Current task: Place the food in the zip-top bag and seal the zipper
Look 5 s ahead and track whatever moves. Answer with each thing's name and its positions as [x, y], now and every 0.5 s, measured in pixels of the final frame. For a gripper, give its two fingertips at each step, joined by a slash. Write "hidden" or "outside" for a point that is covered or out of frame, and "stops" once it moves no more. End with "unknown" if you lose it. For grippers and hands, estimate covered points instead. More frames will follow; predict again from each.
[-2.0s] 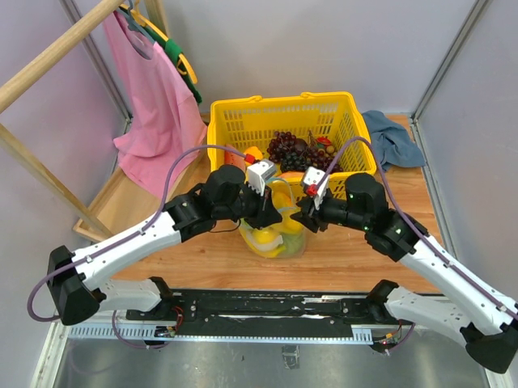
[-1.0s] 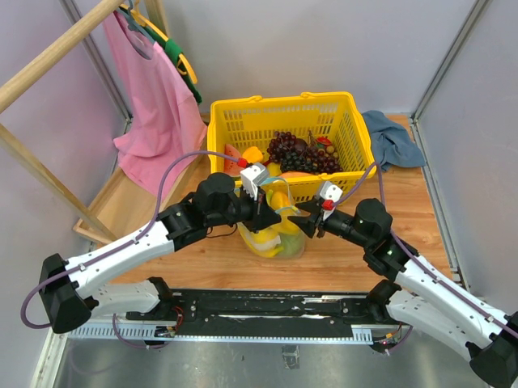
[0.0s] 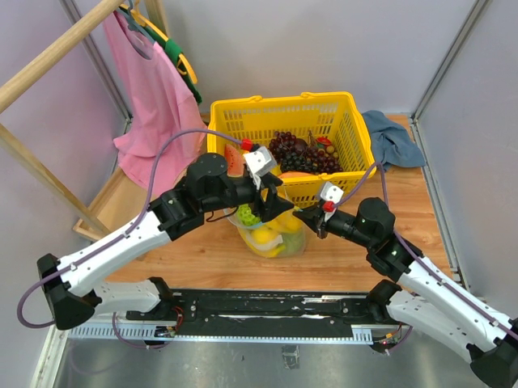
robot's left gripper: [283, 184]/[295, 205] [300, 198]/[303, 220] [302, 212]/[302, 217] [300, 212]/[300, 212] [298, 213]/[298, 213] [297, 213]/[297, 216] [292, 207]/[295, 216] [294, 213]/[295, 213] [290, 214]/[291, 214] [291, 217]/[292, 217] [289, 208]/[292, 219]

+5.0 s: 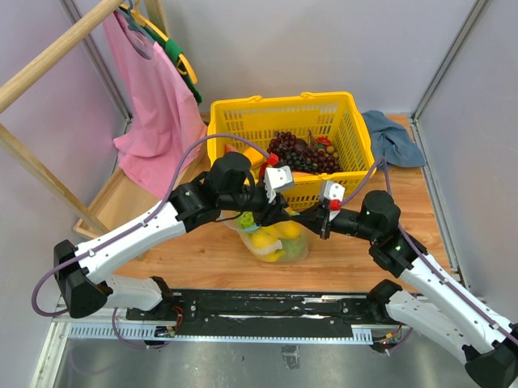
clear zip-top bag of fruit: [269, 231] [274, 231] [282, 229] [284, 229] [285, 228] [284, 229] [282, 231] [280, 230] [281, 229] stops
robot's left gripper: [289, 208]/[292, 219] [294, 199]/[298, 217] [303, 193]/[306, 210] [307, 206]/[307, 207] [305, 202]/[305, 203] [302, 202]/[302, 203] [301, 204]/[302, 205] [302, 202]/[302, 203] [303, 204]/[303, 205] [300, 200]/[301, 204] [300, 199]/[301, 201]
robot's right gripper: [291, 217]/[291, 216] [302, 209]/[302, 209] [301, 207]/[302, 206] [304, 206]/[304, 205] [309, 201]/[309, 201] [302, 203]/[302, 202] [299, 208]/[299, 207] [296, 226]/[304, 200] [291, 213]/[297, 197] [293, 206]/[293, 205] [293, 206]/[293, 206]

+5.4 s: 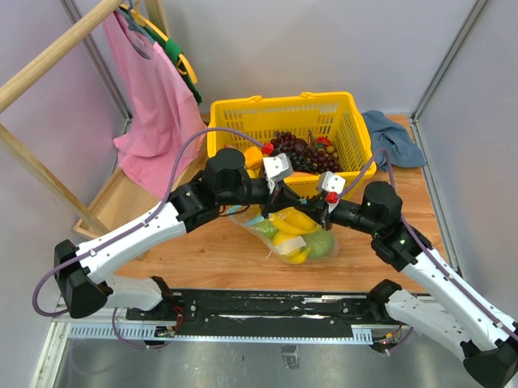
robot's left gripper: [300, 202]/[301, 203] [297, 203]/[297, 203] [295, 200]/[297, 204] [294, 198]/[297, 204] [297, 199]/[299, 205] [296, 204]/[297, 204] [290, 204]/[291, 204] [292, 205]/[293, 206] [292, 204]/[292, 204] [292, 205]/[292, 205] [287, 203]/[287, 203]
robot's right gripper: [294, 206]/[294, 205] [299, 203]/[300, 203] [298, 203]/[298, 203] [298, 203]/[298, 202] [297, 203]/[297, 203] [297, 204]/[298, 204] [299, 204]/[299, 203] [288, 213]/[293, 198] [284, 209]/[285, 208] [289, 205]/[289, 204] [291, 202]/[291, 201]

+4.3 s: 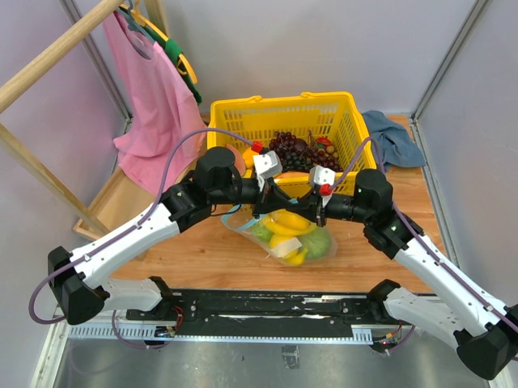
robot's left gripper: [292, 204]/[292, 205] [288, 203]/[288, 204] [287, 204]/[287, 205] [287, 207]/[288, 207] [288, 205]/[288, 206] [286, 206]/[286, 206] [287, 208]/[287, 209] [286, 206]/[287, 207] [283, 205]/[283, 205] [284, 208]/[285, 208] [278, 203]/[282, 209]
robot's right gripper: [286, 207]/[286, 207] [290, 202]/[290, 202] [291, 199]/[294, 191] [287, 204]/[289, 197] [291, 201]/[291, 200] [292, 202]/[295, 194] [282, 216]/[283, 205] [284, 209]/[284, 209] [285, 206]/[286, 204] [279, 217]/[280, 205] [280, 211]/[280, 210]

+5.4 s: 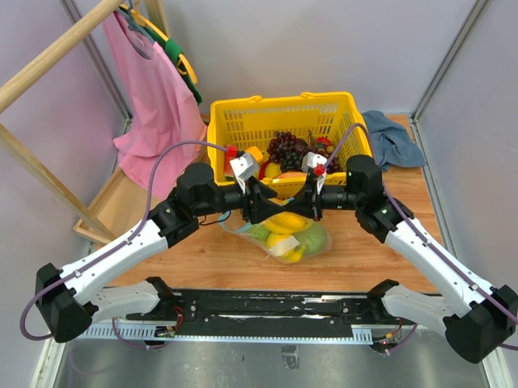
robot's left gripper: [277, 195]/[284, 208] [283, 192]/[289, 205] [286, 196]/[289, 203] [287, 201]/[287, 201] [283, 204]/[283, 204] [281, 204]/[281, 204] [280, 207]/[280, 208] [280, 209]/[280, 210] [280, 209]/[280, 209] [279, 203]/[279, 203] [276, 203]/[276, 204]
robot's right gripper: [282, 208]/[282, 207] [282, 206]/[282, 205] [280, 205]/[280, 205] [282, 206]/[283, 205] [285, 203]/[285, 203] [287, 202]/[288, 201] [283, 207]/[284, 199] [283, 208]/[285, 199] [281, 208]/[281, 206] [286, 200]/[286, 200] [287, 201]/[290, 193]

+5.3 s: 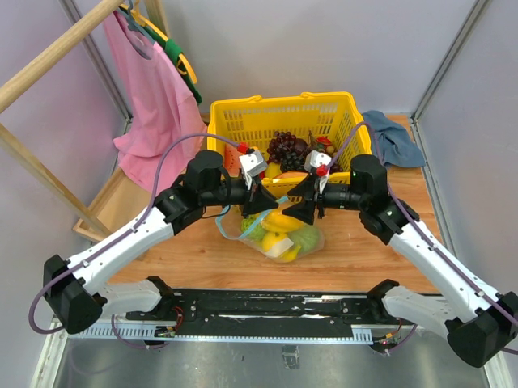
robot's right gripper: [282, 211]/[286, 195] [277, 210]/[277, 207] [281, 204]/[281, 204] [281, 209]/[282, 200] [275, 205]/[276, 200] [280, 202]/[280, 201] [289, 192]/[290, 192] [282, 205]/[286, 192] [277, 208]/[277, 202] [281, 203]/[281, 203] [287, 196]/[287, 196]

